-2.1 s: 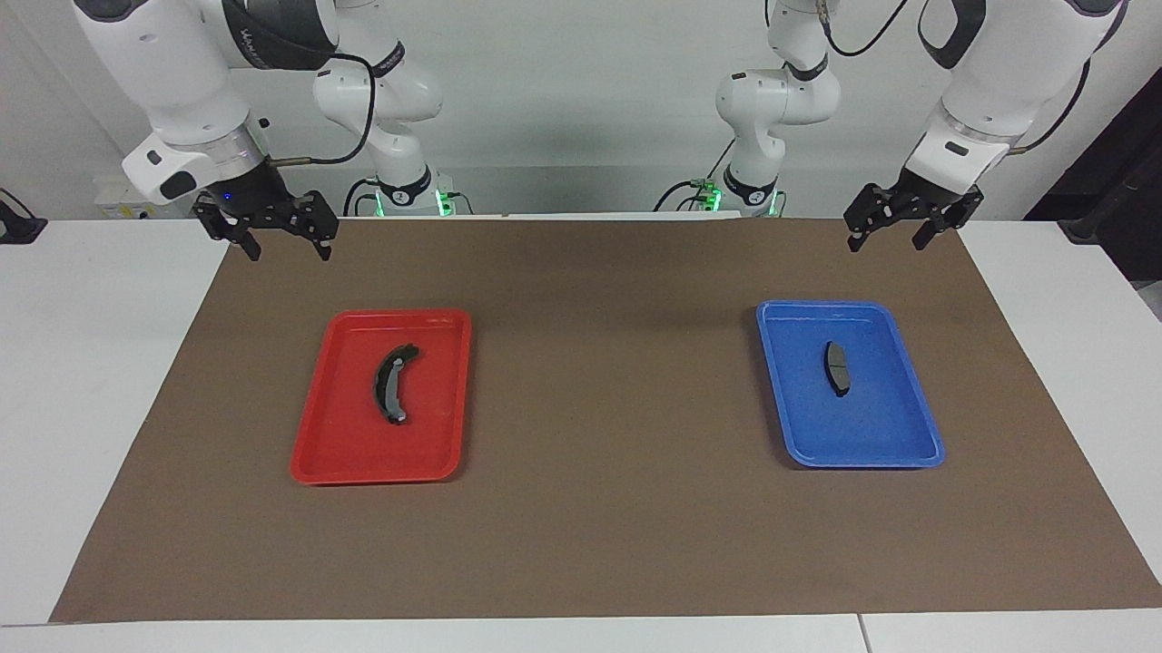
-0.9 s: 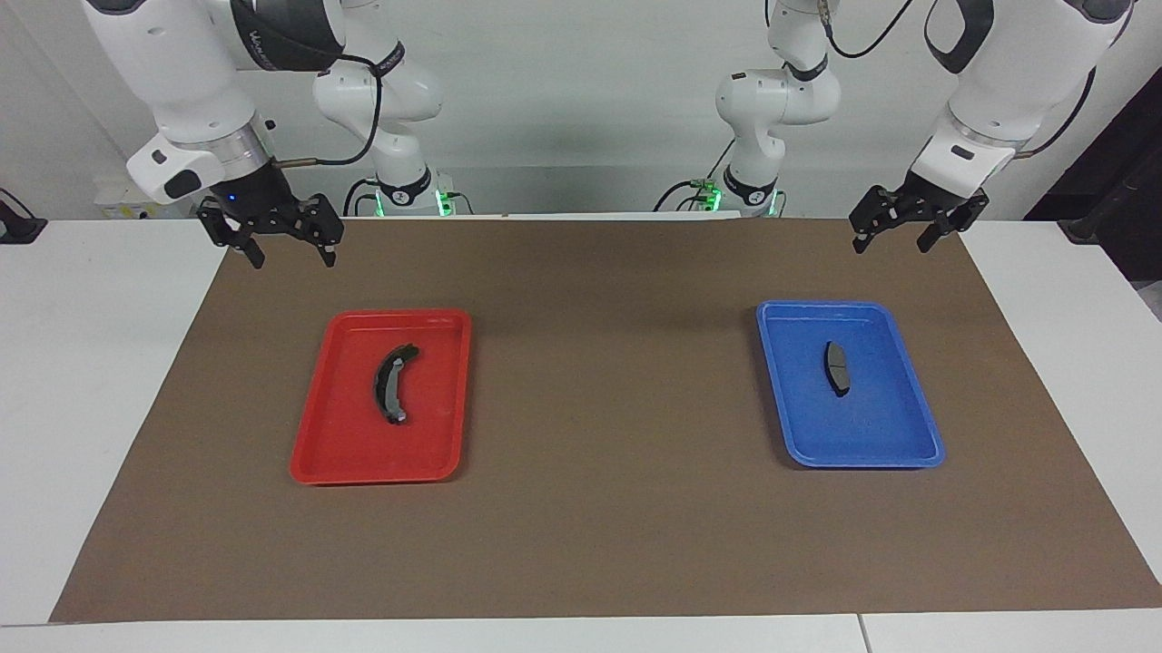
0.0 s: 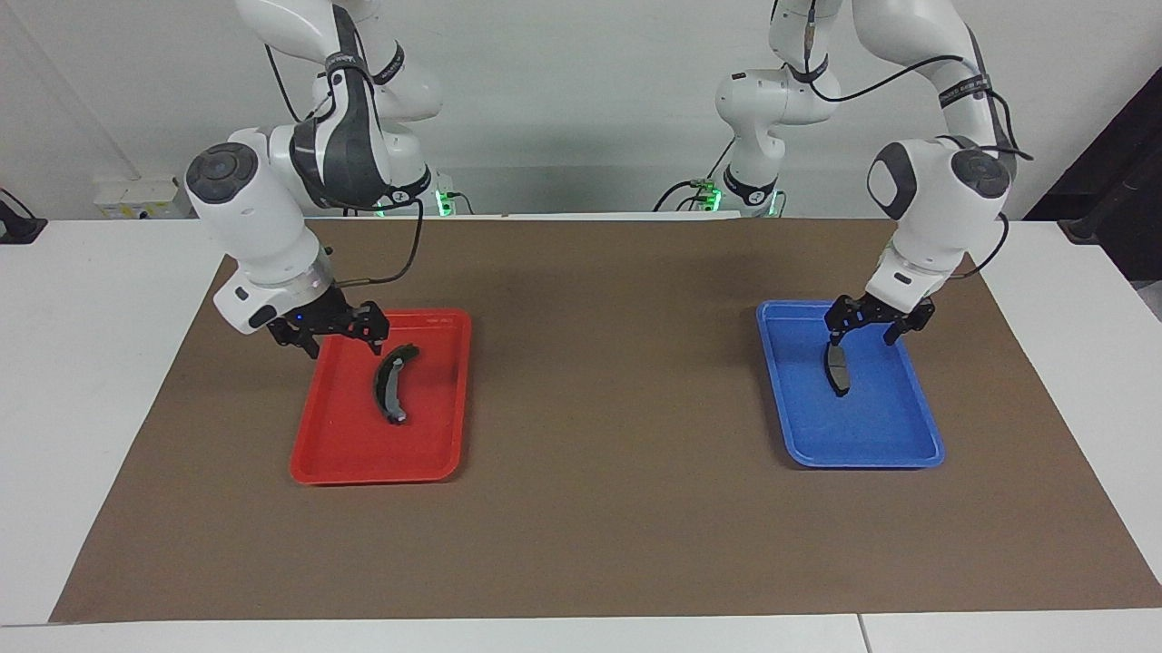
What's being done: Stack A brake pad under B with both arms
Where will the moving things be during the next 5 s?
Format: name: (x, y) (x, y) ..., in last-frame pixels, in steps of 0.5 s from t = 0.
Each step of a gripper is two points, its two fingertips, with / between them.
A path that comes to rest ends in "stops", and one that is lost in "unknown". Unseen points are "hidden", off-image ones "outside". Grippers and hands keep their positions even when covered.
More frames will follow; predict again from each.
small grey brake pad: (837, 368) (837, 368) (837, 368) (837, 368) (841, 368) (850, 366) (823, 358) (699, 339) (619, 344) (585, 365) (580, 368)
robot's left gripper: (838, 341)/(888, 340) (824, 361)/(872, 361) (816, 368)/(862, 368) (825, 371)/(849, 372) (829, 371)/(850, 372) (844, 366)/(865, 366) (816, 359)/(839, 358) (680, 328)/(702, 326) (606, 342)/(627, 338) (570, 370)/(590, 368) (571, 373)/(591, 370)
robot's right gripper: (317, 353)/(376, 351) (349, 374)/(403, 370) (358, 390)/(410, 387) (364, 396)/(414, 392) (366, 392)/(412, 389) (367, 391)/(411, 389) (367, 391)/(404, 390) (370, 391)/(402, 390) stops

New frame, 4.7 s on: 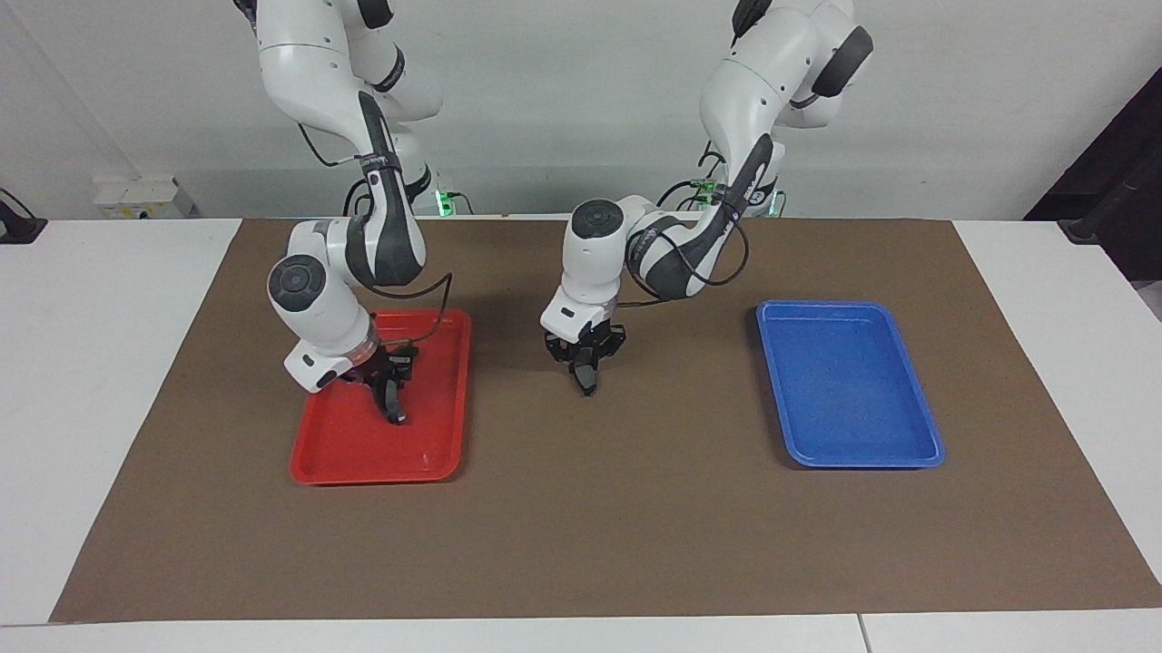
curved dark brake shoe: (392, 383) (392, 383) (388, 380) (383, 374) (387, 368) (438, 362) (514, 360) (548, 371) (576, 378) (581, 372) (581, 369)
robot's left gripper: (571, 372)/(592, 369) (565, 370)/(585, 368) (558, 369)/(578, 366) (556, 374)/(582, 371) (562, 382)/(601, 374) (616, 374)/(668, 361) (739, 323)/(798, 311) (857, 262)/(918, 254) (862, 263)/(923, 256) (857, 265)/(917, 258) (854, 270)/(913, 263)
robot's right gripper: (373, 386)/(401, 385) (376, 386)/(398, 385) (376, 386)/(398, 385) (365, 375)/(389, 372) (367, 372)/(391, 369) (411, 367)/(436, 362) (498, 366)/(522, 360) (546, 388)/(569, 381) (553, 386)/(574, 379) (559, 380)/(580, 372) (558, 377)/(578, 370)

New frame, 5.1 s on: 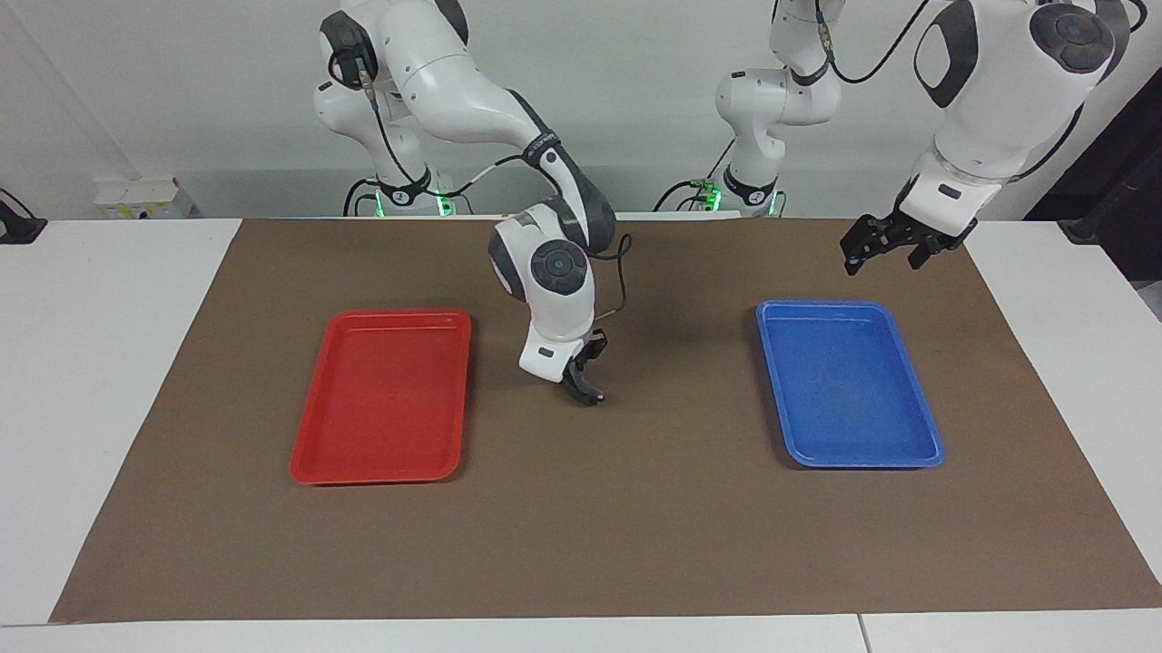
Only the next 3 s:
robot's right gripper: (557, 377)/(578, 370) (554, 374)/(574, 367) (554, 374)/(574, 367) (548, 374)/(593, 357) (468, 373)/(523, 363) (358, 319)/(418, 319) (269, 261)/(332, 264)

